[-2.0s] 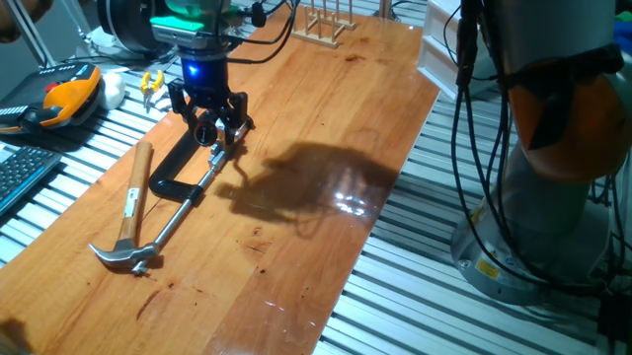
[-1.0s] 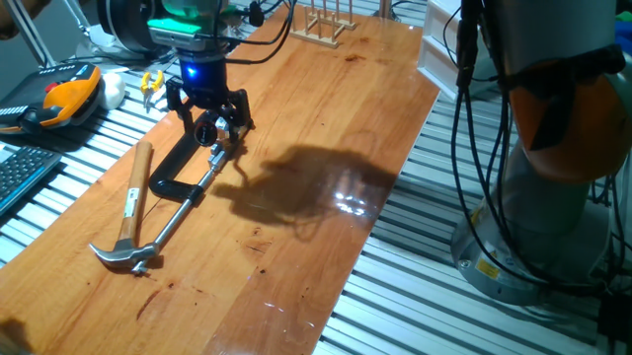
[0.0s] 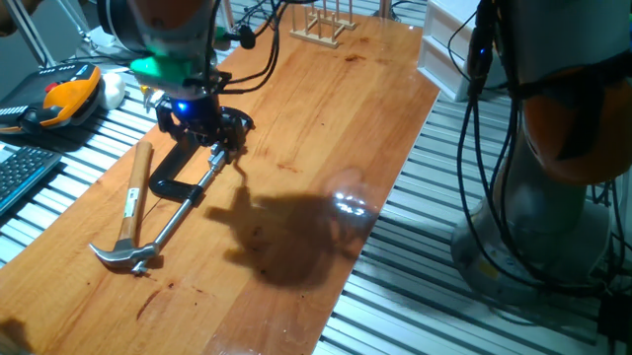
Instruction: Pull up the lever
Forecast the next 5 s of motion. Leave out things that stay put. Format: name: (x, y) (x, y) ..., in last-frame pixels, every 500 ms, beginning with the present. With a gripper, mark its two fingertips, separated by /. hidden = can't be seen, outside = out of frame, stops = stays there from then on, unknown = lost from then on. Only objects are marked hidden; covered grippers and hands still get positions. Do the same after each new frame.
gripper: (185, 146)/(227, 158) (188, 152)/(222, 159) (196, 155)/(215, 157) (205, 151)/(207, 151) (207, 149)/(207, 149) (201, 149)/(211, 150) (194, 137)/(222, 141) (193, 131)/(226, 134) (200, 130)/(222, 132) stops

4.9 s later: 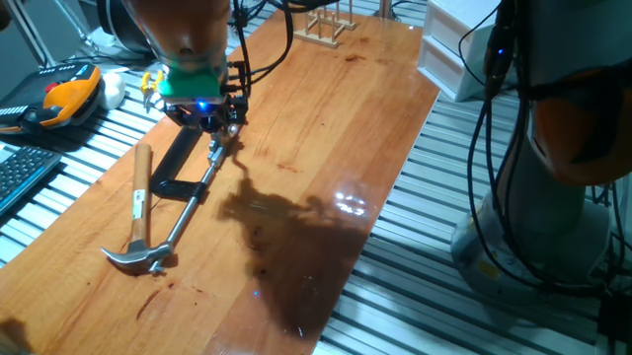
metal lever with brown handle: (214, 125) (213, 125) (212, 124) (213, 116) (218, 102) (220, 97) (219, 95) (221, 93) stops
gripper: (201, 129)/(222, 129) (201, 128)/(222, 126) (200, 128)/(222, 126) (199, 118)/(220, 117) (202, 96)/(223, 95) (203, 86)/(224, 85) (203, 84)/(224, 84) (205, 78)/(226, 78) (211, 73)/(231, 74) stops

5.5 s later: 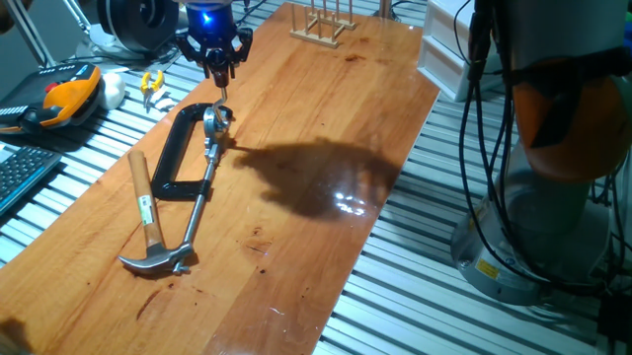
metal lever with brown handle: (223, 91) (229, 91) (234, 92) (237, 93) (239, 97) (242, 100) (242, 100) (241, 98) (241, 96) (242, 92) (242, 90)
black C-clamp: (193, 170) (198, 171) (203, 173) (206, 175) (208, 178) (210, 181) stops
claw hammer with wooden handle: (150, 224) (151, 224) (152, 225) (153, 225) (155, 226) (156, 228) (159, 228) (162, 229) stops
gripper: (209, 74)/(230, 75) (214, 72)/(235, 72) (218, 73)/(239, 73) (221, 75)/(242, 75) (225, 81)/(246, 81) (226, 83)/(247, 83) (224, 84)/(245, 84) (225, 84)/(245, 84) (228, 79)/(247, 79) stops

